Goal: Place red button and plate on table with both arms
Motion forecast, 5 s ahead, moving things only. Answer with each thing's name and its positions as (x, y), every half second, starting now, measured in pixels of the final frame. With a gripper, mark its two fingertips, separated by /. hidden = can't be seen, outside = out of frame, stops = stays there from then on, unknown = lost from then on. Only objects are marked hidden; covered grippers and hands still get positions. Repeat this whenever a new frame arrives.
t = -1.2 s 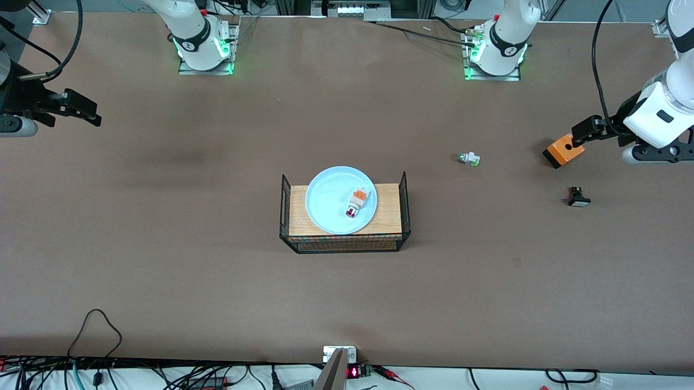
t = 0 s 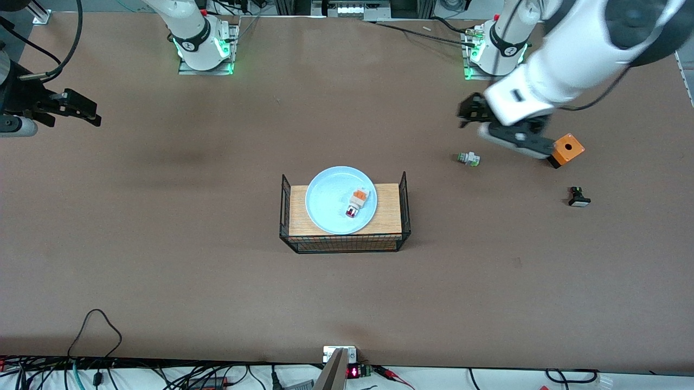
red push button with white and orange body: (357, 203) (357, 203) (357, 203) (357, 203) (355, 204) (388, 190) (459, 187) hidden (513, 222) stops
robot's left gripper: (463, 125)/(501, 138) (373, 153)/(407, 169) (343, 180)/(375, 193) (342, 190)/(370, 201) (349, 195)/(362, 200) (358, 184)/(374, 190) (453, 169)/(471, 172) (507, 196)/(523, 199) (510, 216)/(523, 219) (505, 216)/(520, 220) (506, 204)/(537, 212)
robot's right gripper: (55, 123)/(98, 123) (55, 123)/(98, 123) (55, 123)/(97, 123) (55, 123)/(97, 123) (56, 128)/(98, 127) (59, 131)/(100, 131) (88, 130)/(127, 133) (210, 137)/(244, 152) (286, 166)/(311, 187) (304, 175)/(326, 196) (316, 176)/(329, 189)

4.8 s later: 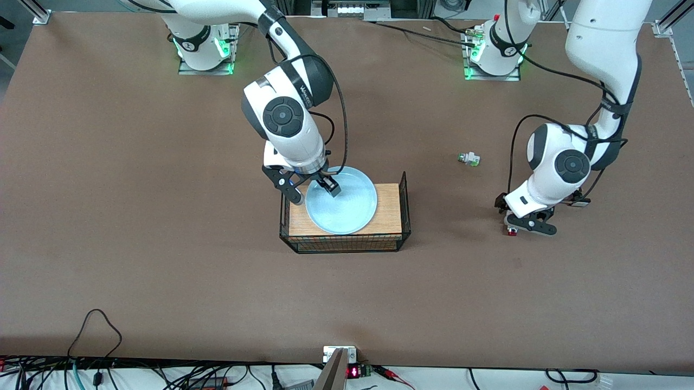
light blue plate: (340, 200) (344, 203) (342, 198) (321, 186) (280, 179) (217, 188) (192, 192) stops
robot's left gripper: (502, 212)/(528, 219) (519, 182)/(554, 190) (559, 159)/(599, 159) (573, 155)/(614, 155) (563, 139)/(605, 141) (557, 138)/(599, 140) stops
robot's right gripper: (312, 172)/(331, 192) (319, 183)/(322, 186) (318, 180)/(319, 181) (308, 139)/(308, 140) (249, 151)/(250, 151) (169, 174)/(170, 174) (150, 189)/(151, 189) (158, 196)/(159, 196) (157, 193)/(166, 193) (128, 187)/(159, 187) (99, 170)/(140, 168)

